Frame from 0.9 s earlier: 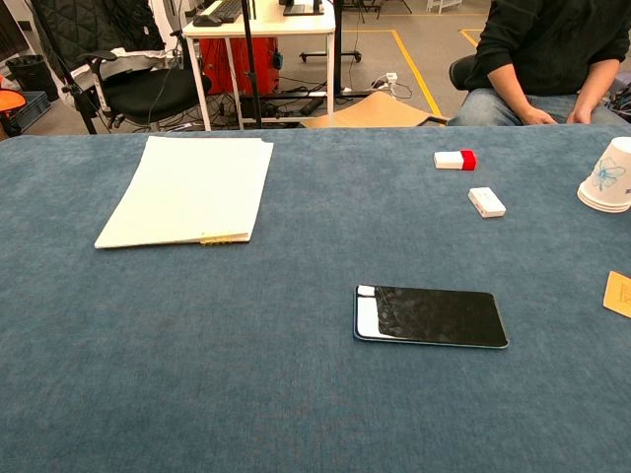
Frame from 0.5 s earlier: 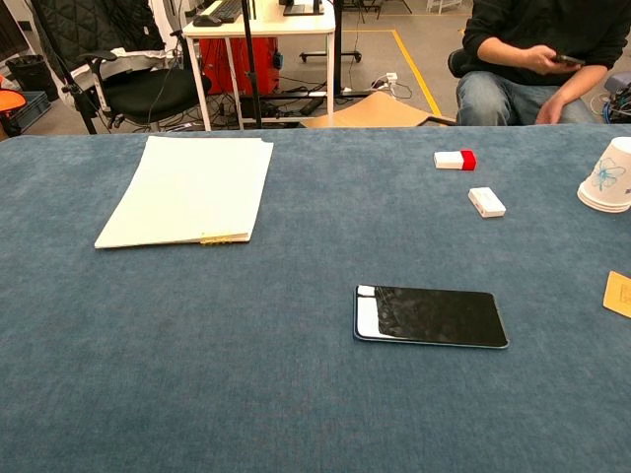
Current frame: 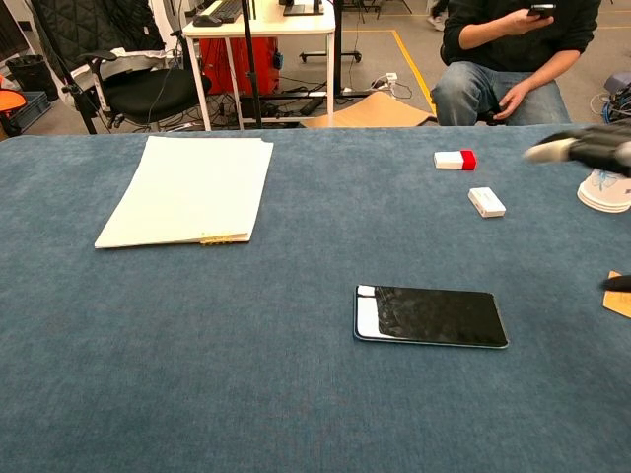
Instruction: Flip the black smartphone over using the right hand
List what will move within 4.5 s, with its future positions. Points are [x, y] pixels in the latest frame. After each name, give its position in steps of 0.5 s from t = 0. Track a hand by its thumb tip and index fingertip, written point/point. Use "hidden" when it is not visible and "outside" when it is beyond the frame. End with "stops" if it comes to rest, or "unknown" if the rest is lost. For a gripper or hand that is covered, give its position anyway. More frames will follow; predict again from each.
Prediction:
black smartphone with light blue back: [430, 316] [430, 316] [430, 316] [430, 316] [435, 319] [404, 277] [369, 262] [351, 283] [364, 292] [381, 306]
five-fingered robot hand: [601, 285]/[525, 156] [466, 324]/[406, 230] [399, 345]/[355, 271] [394, 354]/[354, 282] [392, 352]/[363, 283] [368, 291]/[348, 220] [340, 225]/[341, 186] [336, 221]/[347, 226] [358, 239]/[371, 223] [411, 218]/[409, 170]
human hand on the left: [538, 16]/[552, 20] [531, 4]/[543, 6] [525, 0]/[537, 0] [528, 0]/[540, 0] [530, 0]/[543, 0] [532, 0]/[545, 0] [535, 0]/[548, 0] [539, 0]/[553, 0] stops
human hand on the right: [500, 104]/[494, 117] [480, 85]/[479, 100] [462, 62]/[463, 67] [451, 60]/[442, 63] stops

